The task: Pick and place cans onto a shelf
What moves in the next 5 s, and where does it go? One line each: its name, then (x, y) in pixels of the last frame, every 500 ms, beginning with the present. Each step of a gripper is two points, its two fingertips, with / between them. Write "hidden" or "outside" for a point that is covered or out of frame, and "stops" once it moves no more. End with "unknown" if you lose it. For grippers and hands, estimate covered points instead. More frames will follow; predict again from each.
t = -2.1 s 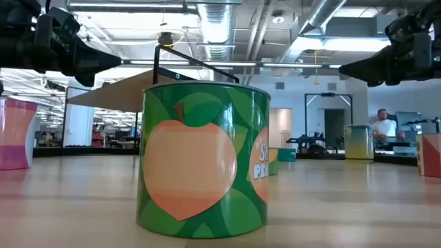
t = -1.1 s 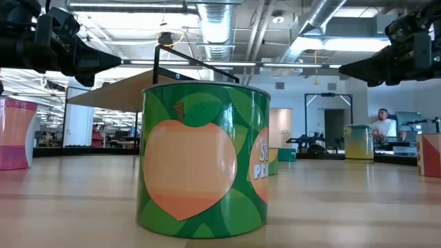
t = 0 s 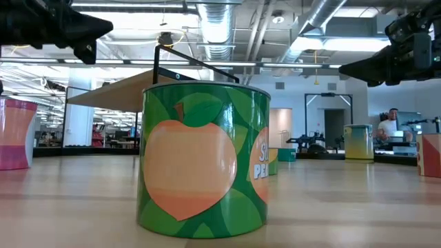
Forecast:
pink fruit can: (8, 134) (8, 134) (8, 134) (8, 134) (8, 134) (11, 129) (50, 79) (105, 35) (105, 62) (93, 75) (96, 77)
robot's left gripper: (112, 26)/(112, 26) (119, 37)/(119, 37) (84, 56)/(84, 56) (19, 57)/(19, 57) outside outside (42, 26)/(42, 26) (116, 13)/(116, 13) (104, 51)/(104, 51) (99, 62)/(99, 62) (101, 64)/(101, 64)

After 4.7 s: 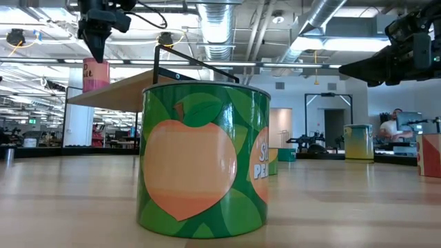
robot's left gripper: (100, 63)/(100, 63) (102, 64)/(102, 64) (97, 68)/(97, 68) (98, 68)/(98, 68) (98, 68)/(98, 68) (98, 66)/(99, 65) (136, 52)/(137, 49) (184, 30)/(184, 29) outside (147, 5)/(147, 5) (146, 4)/(146, 4)
robot's right gripper: (339, 74)/(338, 75) (339, 74)/(338, 75) (339, 74)/(338, 75) (339, 74)/(338, 75) (339, 74)/(338, 75) (339, 74)/(338, 75) (339, 74)/(338, 75) (339, 74)/(338, 75) (339, 70)/(338, 71) (340, 46)/(340, 46) (347, 71)/(345, 72)

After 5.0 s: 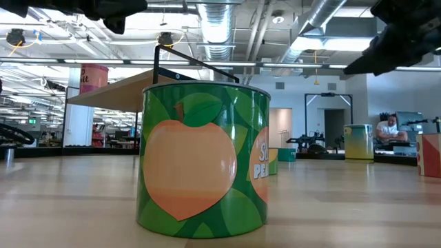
red and cream can: (438, 156) (438, 156) (437, 151) (409, 138) (305, 99) hidden hidden hidden hidden hidden hidden
robot's left gripper: (146, 4)/(146, 4) (145, 10)/(145, 10) (145, 13)/(145, 13) (145, 13)/(145, 13) (144, 13)/(144, 13) (141, 19)/(141, 19) (134, 10)/(134, 10) outside outside outside outside
robot's right gripper: (347, 71)/(345, 72) (418, 97)/(409, 102) outside (434, 106)/(432, 107) (281, 66)/(279, 68) (192, 106)/(191, 106) (182, 115)/(179, 115) (218, 52)/(211, 53) (262, 40)/(262, 40) (283, 68)/(283, 69) (290, 83)/(290, 83)

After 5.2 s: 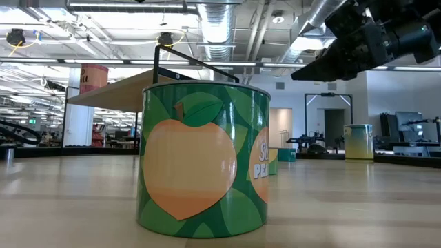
robot's left gripper: outside outside outside outside outside (179, 27)/(170, 22) (164, 27)/(152, 21) (157, 32)/(145, 27) (128, 35)/(124, 34) (106, 55)/(106, 55) (104, 57)/(103, 56)
robot's right gripper: (292, 76)/(292, 76) (305, 64)/(305, 64) (307, 64)/(306, 64) (307, 64)/(306, 64) (306, 64)/(306, 64) (307, 66)/(307, 66) stops

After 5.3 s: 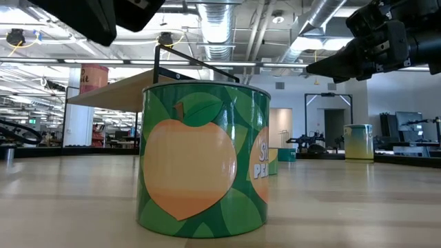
robot's left gripper: (105, 40)/(104, 40) (112, 9)/(111, 9) (112, 9)/(111, 9) (112, 9)/(111, 9) (114, 4)/(113, 4) outside outside (148, 60)/(132, 60) (172, 100)/(155, 105) (172, 128)/(163, 132) (172, 67)/(171, 67)

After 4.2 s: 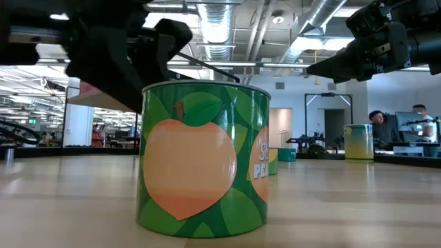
red and cream can: hidden hidden (216, 6) (181, 11) (136, 19) (117, 56) (109, 81) (115, 83) stops
robot's left gripper: (174, 114)/(157, 121) (166, 130)/(165, 131) outside outside (139, 6)/(139, 6) (111, 57)/(111, 57) (116, 74)/(117, 74) (122, 76)/(122, 76) (122, 74)/(124, 74) (123, 62)/(124, 62) (120, 47)/(121, 46)

